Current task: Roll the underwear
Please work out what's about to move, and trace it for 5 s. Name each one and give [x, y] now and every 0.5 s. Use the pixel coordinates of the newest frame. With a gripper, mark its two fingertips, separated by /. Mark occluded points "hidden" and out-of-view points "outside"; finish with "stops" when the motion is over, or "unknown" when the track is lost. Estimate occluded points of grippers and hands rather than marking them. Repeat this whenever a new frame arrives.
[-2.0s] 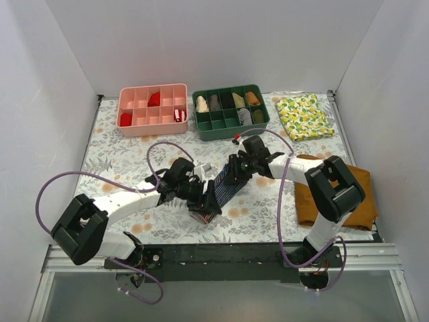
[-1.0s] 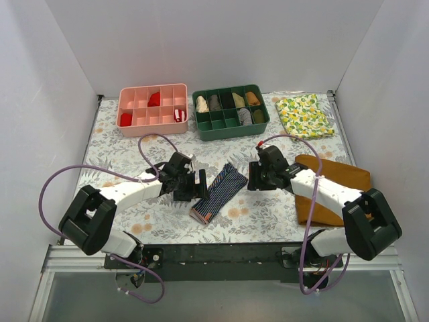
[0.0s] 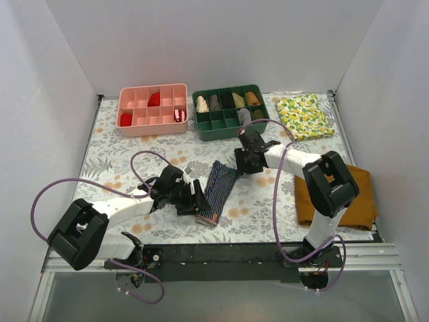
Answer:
navy striped underwear: [217, 192] [217, 192] [217, 192] [217, 193] [217, 193] [217, 191] [218, 187] [218, 184] [219, 182] stops
robot's left gripper: [198, 213]/[211, 208] [198, 208]/[213, 203] [206, 209]/[216, 206] [203, 212]/[214, 207] [206, 212]/[212, 210] [212, 201]/[213, 201] [209, 193]/[211, 192] [205, 198]/[207, 197] [206, 192]/[208, 192] stops
robot's right gripper: [239, 174]/[250, 173] [240, 173]/[251, 170] [245, 178]/[256, 175] [245, 181]/[256, 179] [242, 186]/[253, 184] [229, 204]/[238, 196] [226, 208]/[233, 195] [216, 206]/[222, 192] [207, 217]/[211, 201] [204, 211]/[210, 196] [205, 209]/[211, 196]

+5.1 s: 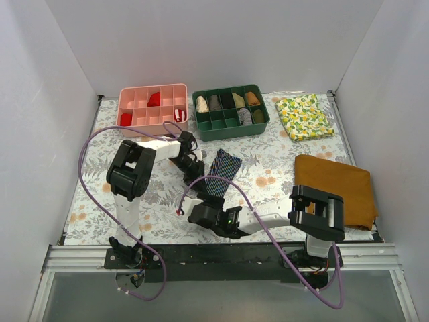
robot's left gripper: [206, 194]/[208, 194] [205, 194]/[207, 193] [205, 193]/[207, 192] [202, 183]/[207, 181] [191, 180]/[198, 177] [190, 191]/[198, 187] [195, 196]/[204, 192] [196, 200]/[206, 196] [203, 195]/[212, 191] [205, 194]/[212, 191] [208, 193]/[210, 192]
robot's right gripper: [205, 209]/[211, 196] [207, 206]/[208, 202] [208, 204]/[208, 203] [209, 205]/[210, 203] [212, 203]/[213, 202] [212, 199]/[212, 198] [214, 198]/[214, 198] [215, 196]/[216, 196] stops

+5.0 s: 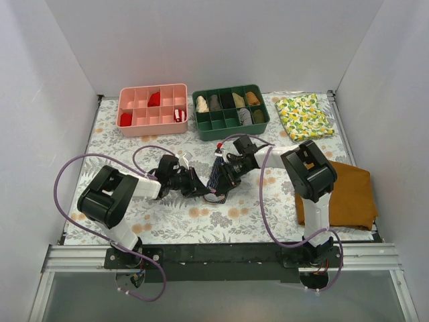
robot's left gripper: [208, 193]/[210, 192] [209, 191]/[211, 191] [208, 190]/[210, 189] [208, 191]/[210, 190] [208, 191]/[210, 190] [208, 191]/[210, 190] [204, 190]/[210, 188] [192, 174]/[201, 170] [191, 196]/[202, 191] [198, 200]/[210, 197] [204, 198]/[214, 195]
robot's right gripper: [216, 194]/[218, 194] [222, 185]/[228, 180] [215, 197]/[221, 186] [216, 201]/[221, 189] [214, 198]/[220, 185] [216, 195]/[218, 192] [213, 197]/[215, 194] [212, 204]/[213, 202] stops

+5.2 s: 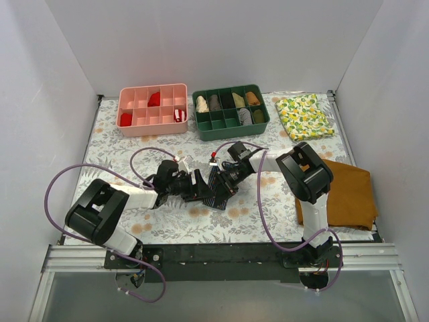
navy striped underwear: [221, 186] [221, 186] [221, 186] [221, 184] [221, 183] [221, 183] [221, 183] [221, 184] [218, 187] [215, 191] [214, 194]
robot's left gripper: [205, 198]/[215, 194] [204, 200]/[212, 197] [208, 199]/[212, 197] [210, 197]/[213, 196] [206, 196]/[209, 195] [204, 197]/[207, 196] [204, 197]/[207, 196] [204, 198]/[207, 197] [195, 196]/[207, 193] [179, 194]/[194, 188] [180, 198]/[198, 190]
robot's right gripper: [214, 204]/[215, 204] [214, 204]/[215, 204] [215, 204]/[215, 204] [215, 204]/[219, 201] [216, 193]/[222, 184] [213, 205]/[217, 195] [213, 207]/[217, 196] [214, 203]/[215, 200] [210, 208]/[211, 205] [208, 212]/[209, 210] [209, 212]/[210, 211]

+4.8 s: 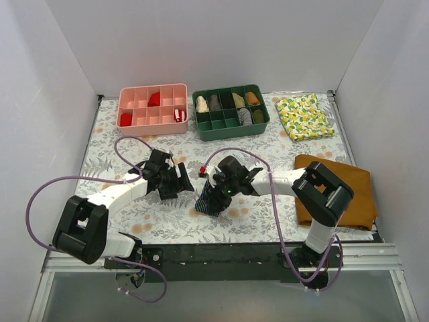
robot's left gripper: [177, 196]/[194, 189] [182, 197]/[200, 190] [184, 205]/[200, 197] [189, 206]/[203, 200] [195, 206]/[206, 201] [198, 205]/[206, 202] [202, 205]/[204, 204] [205, 203]/[206, 203] stops
robot's right gripper: [208, 212]/[209, 211] [210, 213]/[211, 212] [210, 212]/[211, 211] [211, 211]/[212, 211] [212, 211]/[213, 210] [212, 211]/[213, 211] [213, 211]/[213, 211] [212, 208]/[219, 202] [213, 207]/[224, 191] [214, 213]/[221, 197] [211, 212]/[217, 197]

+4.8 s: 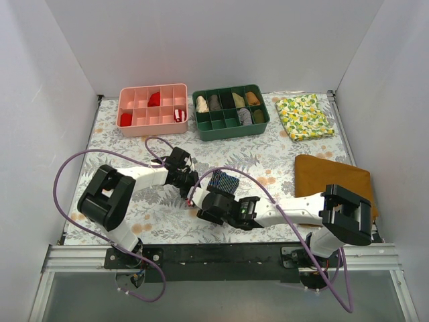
navy striped underwear: [219, 192] [219, 192] [219, 192] [217, 194] [214, 197] [211, 199] [210, 200] [210, 200] [211, 199] [214, 196] [214, 194]
robot's left gripper: [204, 202]/[206, 201] [204, 202]/[206, 202] [205, 203]/[206, 202] [203, 203]/[207, 201] [188, 190]/[200, 184] [185, 198]/[197, 192] [191, 210]/[203, 204] [195, 209]/[204, 205] [200, 206]/[202, 205] [203, 200]/[206, 199] [206, 197]/[208, 196]
robot's right gripper: [213, 211]/[219, 197] [211, 214]/[216, 200] [213, 209]/[217, 200] [214, 206]/[214, 206] [210, 211]/[210, 211] [208, 214]/[208, 214] [209, 212]/[209, 212] [209, 212]/[209, 212] [210, 212]/[210, 212] [212, 207]/[217, 202] [212, 206]/[216, 198]

